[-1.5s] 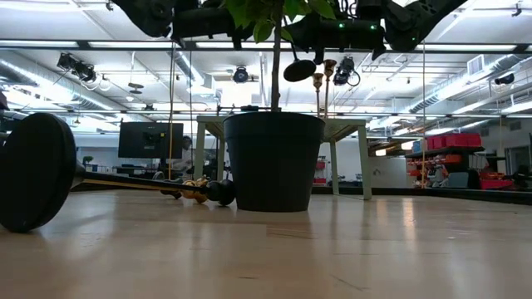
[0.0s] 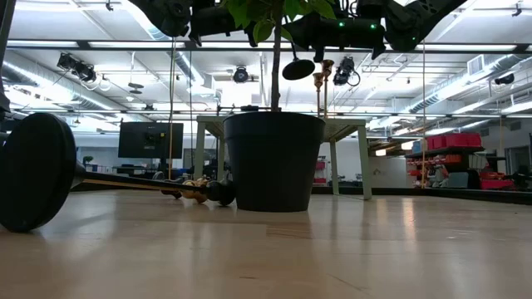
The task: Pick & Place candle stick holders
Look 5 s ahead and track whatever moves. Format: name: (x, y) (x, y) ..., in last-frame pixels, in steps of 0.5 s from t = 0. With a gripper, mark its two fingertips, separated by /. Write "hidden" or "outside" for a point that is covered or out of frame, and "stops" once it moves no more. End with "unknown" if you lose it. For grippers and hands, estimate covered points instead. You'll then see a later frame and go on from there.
black candlestick holder: (292, 42) (291, 43) (290, 43) (263, 48) (241, 64) (234, 80) (234, 84) (236, 86) stops
robot's left gripper: (288, 8)/(288, 8) (288, 8)/(288, 7) (283, 11)/(283, 10) (261, 14)/(261, 14) (246, 41)/(246, 40) (240, 64)/(240, 64) (238, 70)/(238, 70) (240, 76)/(240, 75) (238, 81)/(240, 77) (235, 85)/(240, 79) (232, 85)/(236, 79)
robot's right gripper: (278, 30)/(278, 30) (277, 30)/(277, 30) (277, 30)/(278, 33) (281, 22)/(283, 28) outside/(295, 4) outside outside outside stops

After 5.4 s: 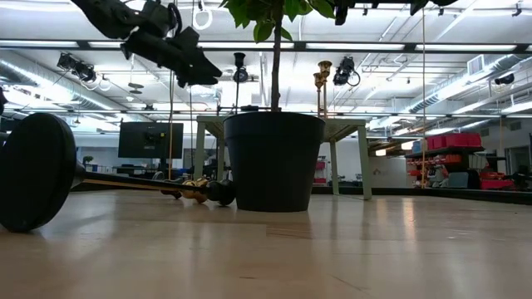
black candlestick holder: (119, 184) (119, 184) (119, 184) (119, 184) (119, 184) (119, 184) (119, 184) (119, 184) (119, 184) (121, 181) (129, 123)
robot's left gripper: (218, 82)/(221, 75) (177, 103)/(182, 93) (136, 113)/(144, 101) (105, 120)/(117, 108) (96, 147)/(111, 136) (86, 189)/(101, 189) (89, 202)/(103, 204) (89, 203)/(99, 204) (94, 204)/(96, 204) (98, 202)/(98, 202) (123, 147)/(123, 147)

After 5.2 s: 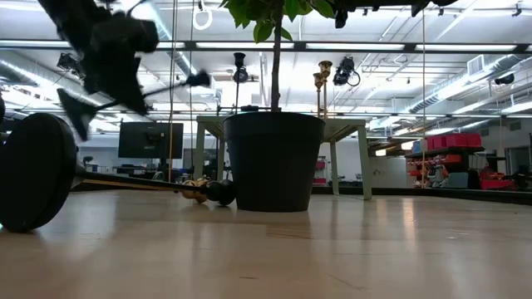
black candlestick holder: (133, 100) (171, 63) (193, 46) (207, 43) (212, 53) (222, 66) (233, 75) (232, 77) stops
robot's left gripper: (147, 114)/(147, 114) (187, 70)/(187, 69) (212, 56)/(213, 56) (217, 43)/(217, 43) (223, 61)/(223, 61) (238, 73)/(238, 73) (245, 86)/(245, 86) (244, 86)/(244, 86) (243, 86)/(243, 86) (246, 91)/(246, 91) (245, 92)/(246, 92)

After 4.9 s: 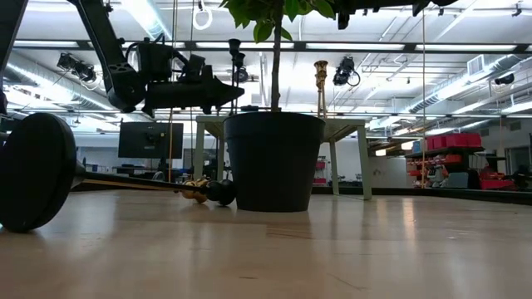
robot's left gripper: (245, 92)/(245, 92) (244, 94)/(246, 92) (240, 93)/(241, 87) (225, 92)/(225, 86) (193, 89)/(193, 78) (145, 110)/(148, 90) (102, 124)/(117, 102) (97, 169)/(123, 148) (93, 209)/(122, 190) (94, 215)/(124, 195) (99, 214)/(116, 202)
robot's right gripper: outside/(301, 2) outside/(301, 2) outside/(301, 2) outside/(301, 2) outside/(301, 2) outside/(301, 3) (300, 3)/(301, 9) (300, 4)/(301, 9) (300, 4)/(301, 10) stops

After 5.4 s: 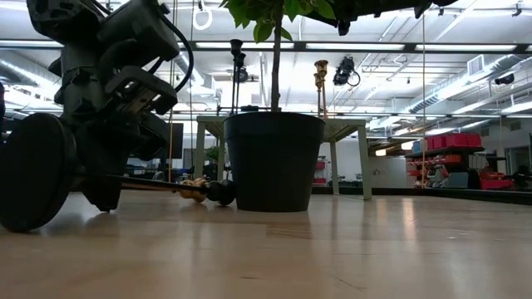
black candlestick holder: (234, 80) (234, 80) (234, 80) (234, 80) (234, 80) (238, 80) (249, 81) (239, 80) (233, 80) stops
gold candlestick holder: (113, 182) (122, 134) (132, 86) (141, 38) (179, 13) (222, 12) (253, 11) (260, 10) stops
robot's left gripper: (107, 211)/(107, 211) (92, 197)/(92, 197) (126, 101)/(126, 100) (161, 53)/(161, 53) (189, 14)/(189, 14) (233, 20)/(233, 20) (270, 17)/(270, 17) (275, 13)/(275, 13) stops
robot's right gripper: (300, 8)/(301, 13) (300, 8)/(301, 13) (300, 8)/(301, 13) (301, 9)/(301, 14) (300, 8)/(301, 13) (300, 2)/(301, 7) outside outside outside outside outside

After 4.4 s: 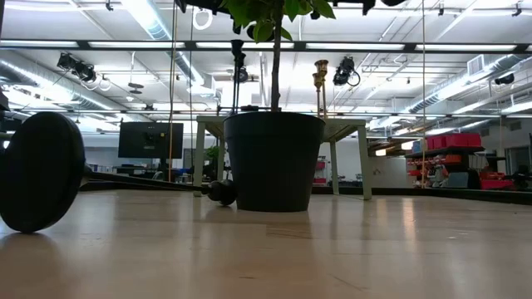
gold candlestick holder: (262, 9) (262, 9) (263, 8) (264, 7) (266, 8) (269, 9) (289, 7) (329, 2) (340, 7) (341, 27) (344, 46)
robot's left gripper: (276, 10)/(276, 10) (276, 10)/(276, 10) (278, 7)/(278, 7) (281, 1)/(281, 1) (281, 3)/(281, 2) (278, 8)/outside (244, 5)/outside outside (212, 23)/(214, 13) (208, 33)/(210, 23) (209, 30)/(211, 20)
robot's right gripper: outside outside outside outside outside outside outside outside outside (329, 13)/(329, 13) (333, 36)/(333, 36)

